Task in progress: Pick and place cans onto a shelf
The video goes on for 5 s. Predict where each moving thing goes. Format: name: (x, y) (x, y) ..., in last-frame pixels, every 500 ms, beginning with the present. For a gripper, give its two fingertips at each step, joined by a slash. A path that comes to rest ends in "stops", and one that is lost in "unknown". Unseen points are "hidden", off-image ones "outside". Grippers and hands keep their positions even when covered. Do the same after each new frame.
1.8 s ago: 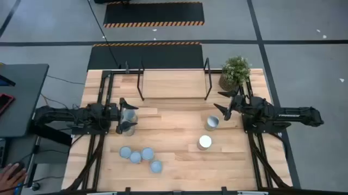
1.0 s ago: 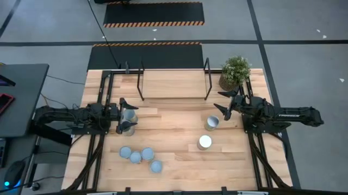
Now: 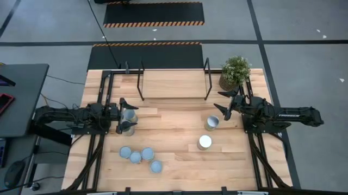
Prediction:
robot's left gripper: (139, 109)/(138, 123) (139, 110)/(137, 121) (139, 110)/(137, 120) (137, 104)/(136, 118) (133, 98)/(134, 113) stops
robot's right gripper: (214, 103)/(218, 92) (214, 103)/(218, 92) (214, 101)/(219, 90) (223, 87)/(227, 81) (221, 92)/(223, 84) (204, 104)/(207, 95) (195, 121)/(200, 110) (192, 139)/(198, 127) (213, 151)/(219, 140) (210, 151)/(217, 139) (202, 148)/(210, 136)

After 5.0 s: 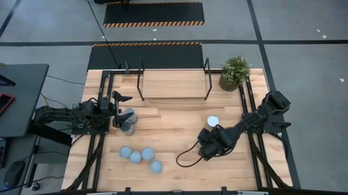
tin can with bright lid: (204, 143) hidden hidden hidden (188, 91) (189, 89) (191, 86) (193, 85) (193, 84) hidden hidden
robot's right gripper: (202, 148)/(210, 136) (200, 143)/(206, 134) (194, 139)/(197, 127) (186, 114)/(188, 103) (187, 98)/(187, 87) (189, 91)/(190, 81) (194, 91)/(195, 78) (199, 89)/(200, 77) (191, 86)/(192, 73) (196, 83)/(197, 70) (198, 79)/(199, 67)

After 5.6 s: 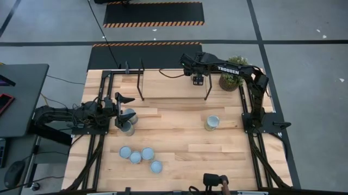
robot's right gripper: (198, 76)/(199, 63) (190, 97)/(191, 84) (190, 119)/(192, 106) (202, 125)/(205, 111) (204, 124)/(206, 111) (208, 112)/(212, 100) (210, 125)/(209, 112) (217, 126)/(215, 113) (211, 121)/(212, 108) (211, 127)/(214, 114) (214, 136)/(217, 123)

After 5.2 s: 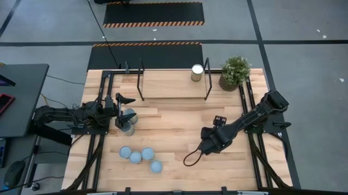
tin can with green label: hidden (219, 132) (220, 130) (221, 126) (222, 126) (222, 126) (221, 126) (220, 126) hidden hidden hidden
robot's right gripper: (213, 140)/(216, 126) (208, 136)/(209, 122) (212, 125)/(215, 112) (209, 121)/(212, 108) (213, 131)/(215, 117) (215, 131)/(217, 118) (220, 132)/(221, 119) (226, 134)/(227, 121) (223, 133)/(224, 123) (206, 123)/(210, 113) (194, 106)/(199, 97)

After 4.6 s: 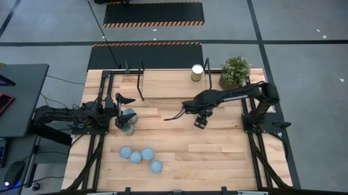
robot's right gripper: (203, 121)/(207, 112) (193, 103)/(198, 93) (193, 96)/(199, 87) (194, 94)/(201, 84) (193, 95)/(200, 84) (189, 91)/(195, 79) (184, 92)/(187, 80) (190, 91)/(193, 79) (187, 87)/(189, 75) (192, 87)/(194, 75) (184, 94)/(187, 82)

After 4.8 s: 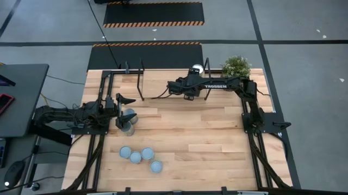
tin can with grey lid: (128, 128) (128, 128) (128, 128) (128, 128) (128, 128) (128, 128) (129, 128) (134, 127) (144, 120) (154, 113) (162, 107)
robot's left gripper: (136, 100)/(137, 113) (138, 106)/(137, 120) (139, 104)/(140, 116) (133, 103)/(137, 115) (115, 122)/(121, 133) (115, 122)/(118, 135) (123, 121)/(125, 135) (129, 122)/(130, 136) (132, 125)/(134, 136) (143, 116)/(148, 126) (161, 95)/(166, 104)
robot's right gripper: (191, 87)/(194, 75) (178, 107)/(180, 94) (180, 117)/(182, 105) (180, 114)/(182, 101) (176, 114)/(177, 101) (176, 116)/(177, 103) (176, 116)/(177, 103) (176, 116)/(177, 103) (176, 116)/(177, 103) (181, 116)/(183, 103) (187, 114)/(189, 101)

